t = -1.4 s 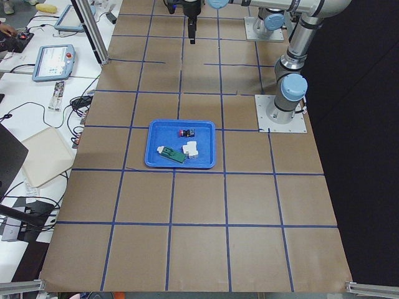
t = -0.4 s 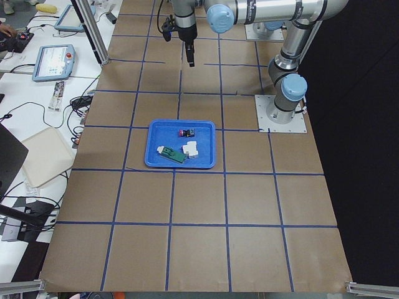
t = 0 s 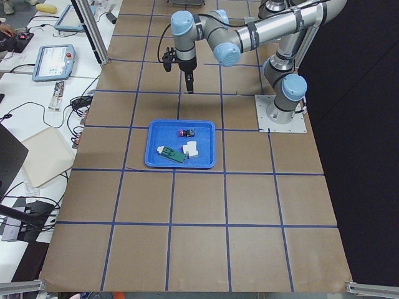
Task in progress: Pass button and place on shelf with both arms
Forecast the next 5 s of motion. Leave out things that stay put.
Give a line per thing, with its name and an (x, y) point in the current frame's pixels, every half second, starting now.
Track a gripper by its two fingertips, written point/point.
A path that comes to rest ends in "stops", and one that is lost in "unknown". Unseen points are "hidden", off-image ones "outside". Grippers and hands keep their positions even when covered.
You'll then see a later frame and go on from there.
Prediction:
red and black push button: (186, 133) (186, 133) (186, 133) (186, 133) (186, 133) (186, 133) (185, 132) (183, 132) (169, 111) (164, 86) (166, 61)
robot's left gripper: (191, 94)/(191, 80) (190, 118)/(188, 104) (184, 127)/(182, 113) (188, 133)/(187, 120) (194, 138)/(193, 124) (195, 140)/(193, 127) (194, 139)/(193, 130) (191, 137)/(190, 131) (176, 122)/(177, 115) (165, 85)/(168, 79) (167, 64)/(173, 61)

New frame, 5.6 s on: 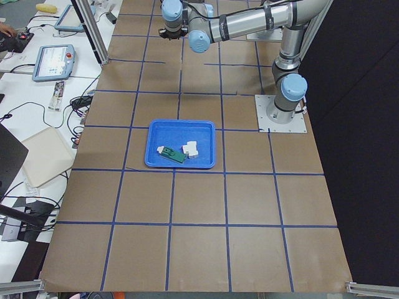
robot's left gripper: (171, 39)/(178, 38) (179, 32)/(186, 31) (183, 30)/(189, 29) (183, 28)/(190, 27) (183, 27)/(190, 27) (183, 27)/(190, 26) (183, 26)/(190, 26) (178, 26)/(194, 26) (177, 31)/(193, 28) (177, 30)/(193, 22) (176, 37)/(189, 25)
robot's right gripper: outside outside (186, 15)/(174, 12) (193, 20)/(179, 19) (196, 18)/(182, 16) (192, 20)/(185, 19) (191, 20)/(186, 20) (191, 20)/(185, 19) (185, 13)/(180, 12) outside outside

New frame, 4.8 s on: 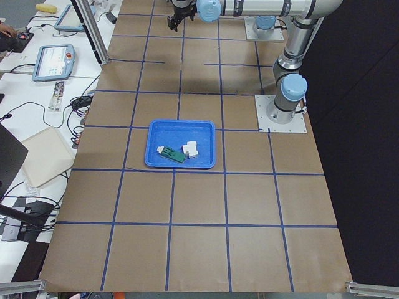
robot's left gripper: (177, 31)/(191, 21) (177, 42)/(186, 30) (180, 47)/(184, 34) (182, 49)/(184, 37) (183, 47)/(185, 34) stops

